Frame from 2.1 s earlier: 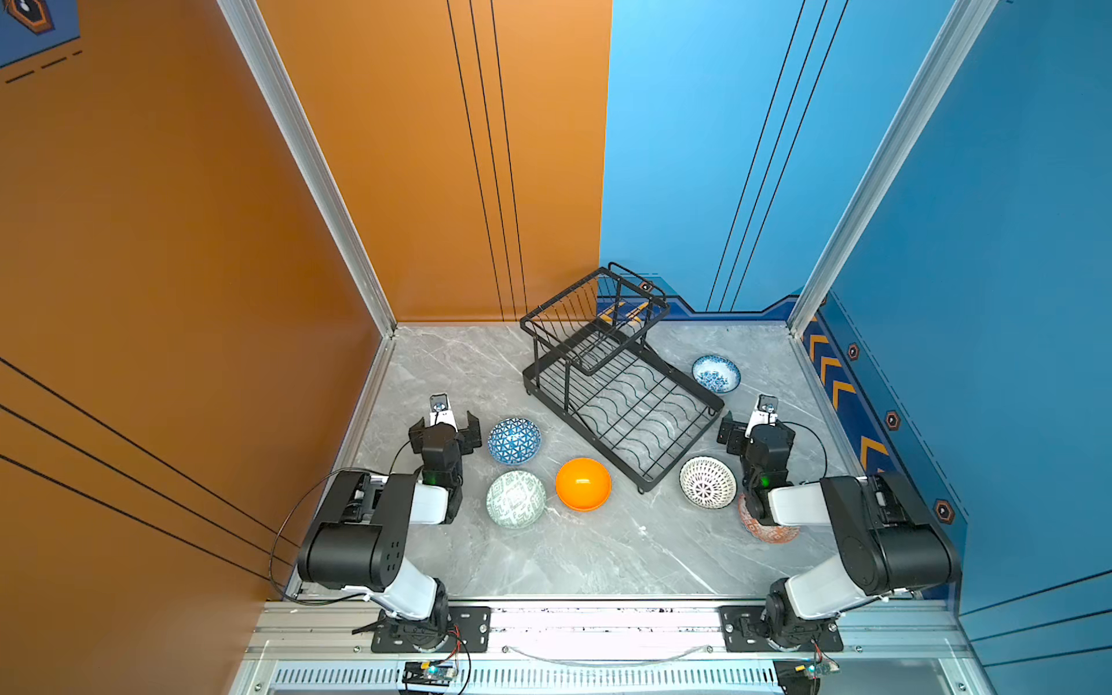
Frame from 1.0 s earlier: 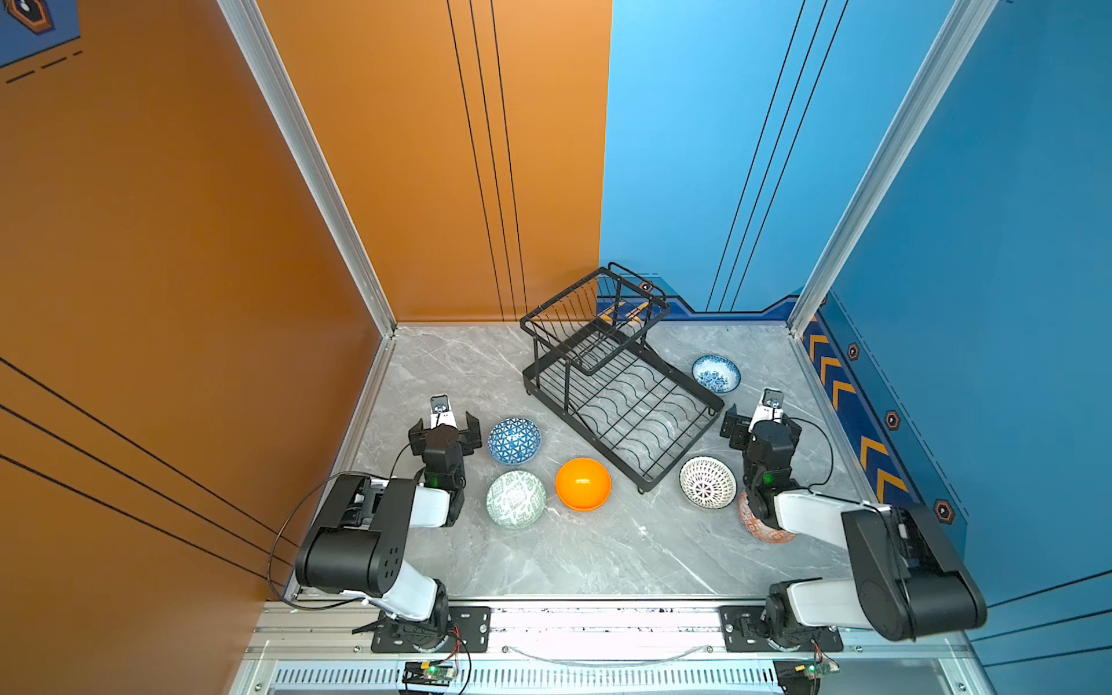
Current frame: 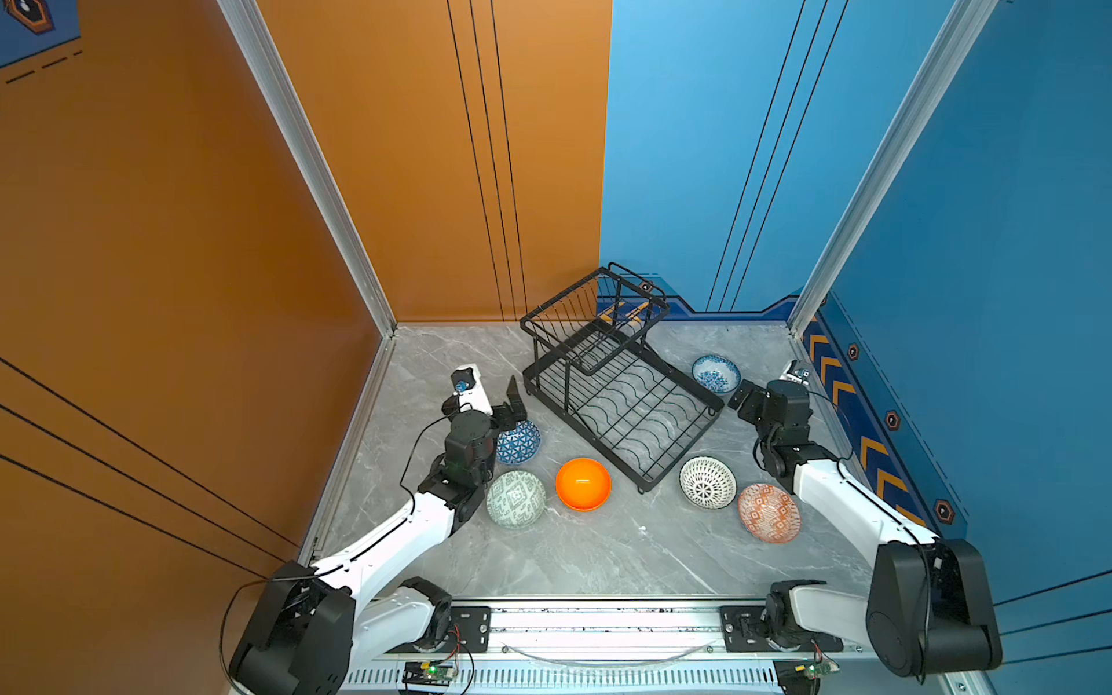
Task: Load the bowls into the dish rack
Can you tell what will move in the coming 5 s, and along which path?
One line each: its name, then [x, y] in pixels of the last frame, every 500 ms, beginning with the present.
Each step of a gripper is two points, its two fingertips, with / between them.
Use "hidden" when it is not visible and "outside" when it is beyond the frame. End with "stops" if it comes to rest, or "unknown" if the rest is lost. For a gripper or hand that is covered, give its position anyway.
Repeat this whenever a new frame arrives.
robot's left gripper: [467, 386]/[513, 379] [547, 383]/[589, 387] [559, 383]/[600, 387] [557, 383]/[597, 386] [557, 393]/[599, 400] [601, 380]/[643, 393] [635, 388]/[675, 398] stops
robot's right gripper: [743, 384]/[786, 403] [694, 411]/[734, 424] [669, 417]/[706, 431] [658, 410]/[695, 422] [679, 401]/[719, 414] [737, 372]/[773, 395] [724, 373]/[749, 390] [722, 379]/[738, 389] [727, 386]/[736, 392] [729, 385]/[736, 389] [735, 378]/[738, 379]

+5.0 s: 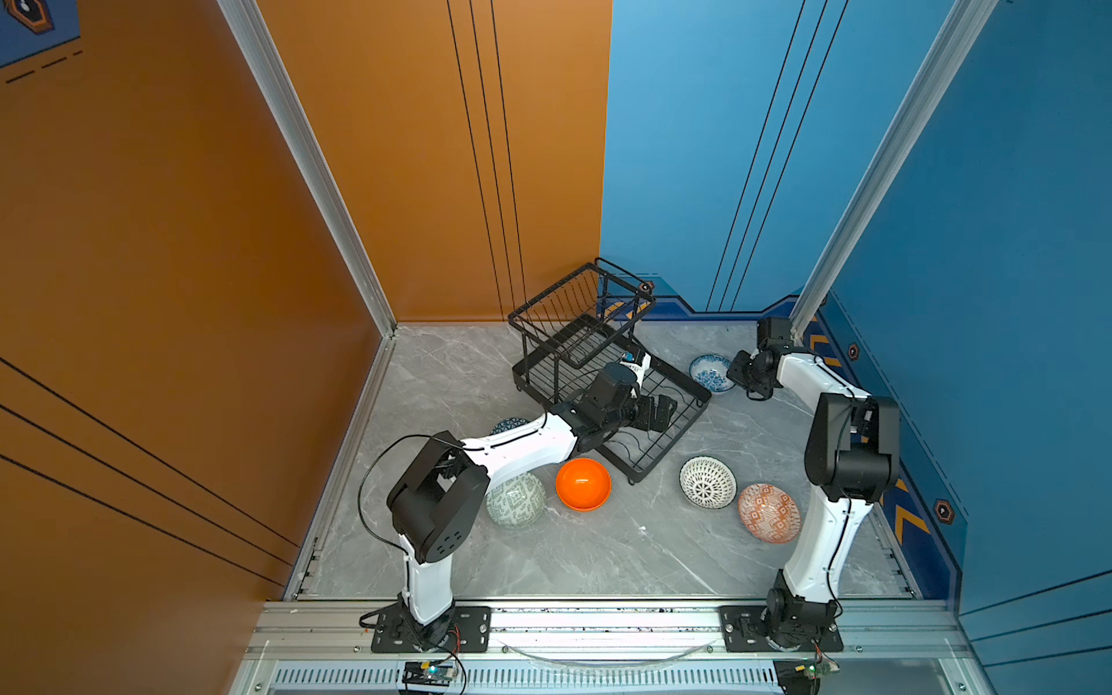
blue and white floral bowl: [714, 374] [714, 374] [712, 374] [721, 372] [710, 360] [679, 362] [650, 377] [639, 375] stops
robot's left gripper: [638, 396]/[677, 405] [638, 396]/[677, 405] [637, 394]/[676, 404] [632, 397]/[672, 406] [627, 386]/[667, 396] [567, 392]/[603, 387] [545, 400]/[576, 388] stops
robot's right gripper: [735, 377]/[738, 379] [733, 380]/[738, 383] [732, 383]/[735, 384] [741, 384]/[742, 384] [749, 358]/[750, 359] [705, 353]/[707, 353] [668, 368]/[670, 367] [657, 358]/[658, 357] [649, 358]/[649, 357] stops

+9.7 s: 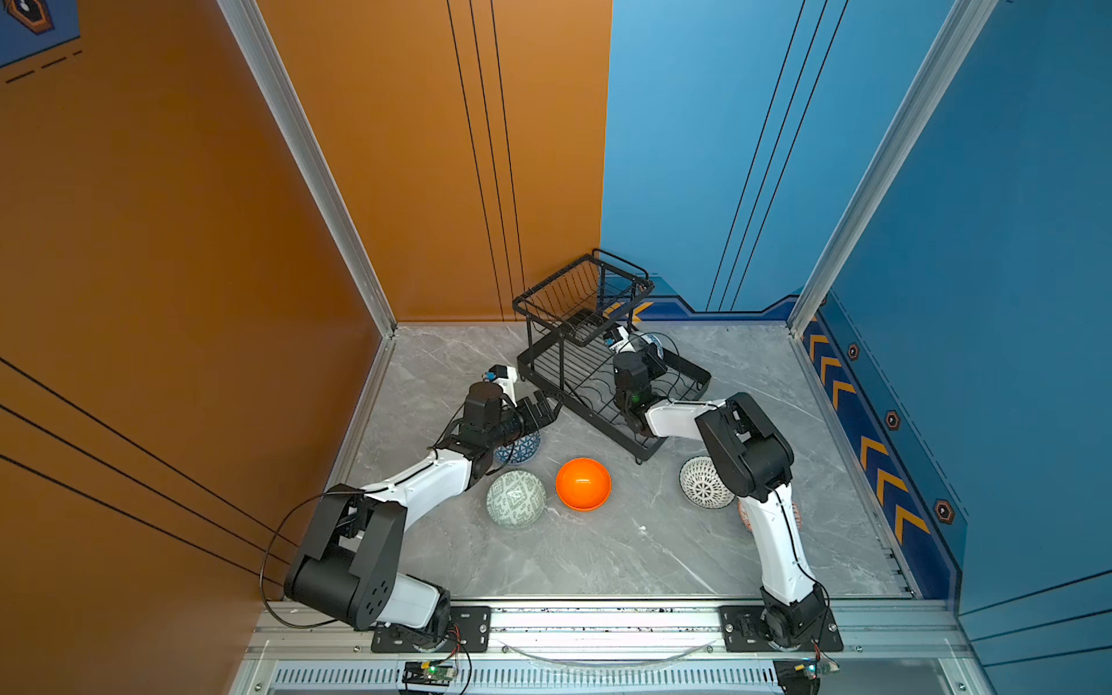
blue and white floral bowl: [646, 354] [650, 358] [667, 365] [723, 366] [748, 381] [743, 397] [746, 399] [747, 401] [747, 401] [747, 401] hidden
robot's left gripper: [537, 412]/[563, 398] [536, 414]/[562, 399] [535, 404]/[562, 389] [534, 388]/[563, 373] [547, 384]/[580, 374] [545, 388]/[580, 378] [544, 380]/[580, 370] [537, 368]/[575, 359] [512, 331]/[550, 317] [515, 320]/[552, 305] [521, 318]/[557, 304]
robot's right gripper: [651, 347]/[652, 347] [653, 349]/[654, 348] [670, 359]/[671, 358] [754, 353]/[755, 353] [776, 394]/[778, 394] [765, 408]/[767, 409] [764, 411]/[772, 415] [755, 403]/[784, 420] [697, 335]/[732, 356] [621, 301]/[645, 324] [605, 290]/[619, 310]

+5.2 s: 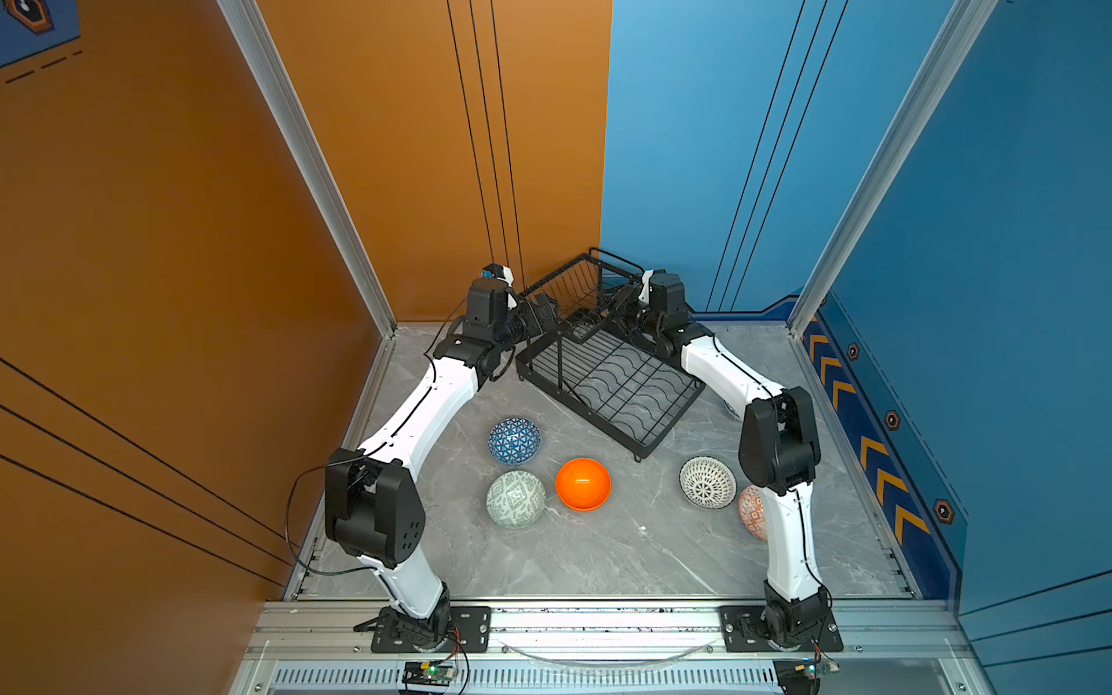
black wire dish rack: [608, 354] [603, 339] [605, 348] [606, 353] [610, 361] [614, 370] [619, 377] stops
robot's left gripper: [521, 318]/[557, 303] [522, 320]/[558, 306] [519, 324]/[555, 310] [520, 330]/[557, 316] [519, 328]/[557, 315] [521, 324]/[559, 311] [526, 325]/[564, 313] [527, 329]/[565, 317] [518, 325]/[558, 314] [557, 360]/[599, 358] [630, 395]/[672, 403]
robot's right gripper: [600, 293]/[609, 307] [592, 291]/[596, 300] [591, 299]/[596, 308] [594, 308]/[598, 317] [602, 318]/[607, 328] [609, 322]/[612, 332] [617, 325]/[620, 335] [618, 324]/[626, 343] [625, 332]/[646, 362] [720, 375]/[751, 406] [769, 413]/[794, 448]

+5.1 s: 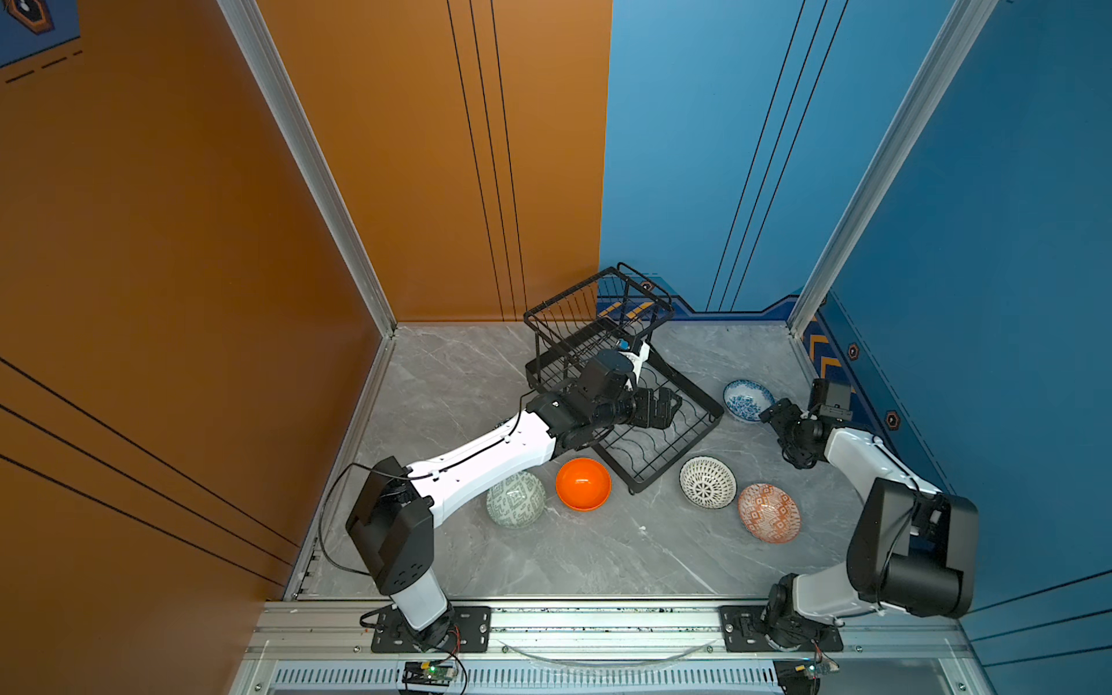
blue and white floral bowl: [747, 401] [747, 401] [747, 401] [747, 401] [756, 386] [698, 389] [658, 398] [646, 410] stops
robot's left gripper: [640, 395]/[682, 402] [658, 396]/[699, 404] [651, 395]/[692, 402] [649, 397]/[690, 404] [639, 388]/[680, 393] [594, 374]/[632, 371] [583, 401]/[618, 393] [582, 416]/[620, 412] [601, 406]/[638, 407] [606, 414]/[637, 416] [607, 421]/[625, 422]
robot's right gripper: [763, 416]/[786, 448] [755, 406]/[772, 431] [758, 412]/[766, 424] [764, 418]/[765, 419] [780, 398]/[782, 399] [727, 383]/[729, 383] [686, 383]/[688, 383] [665, 409]/[667, 409] stops

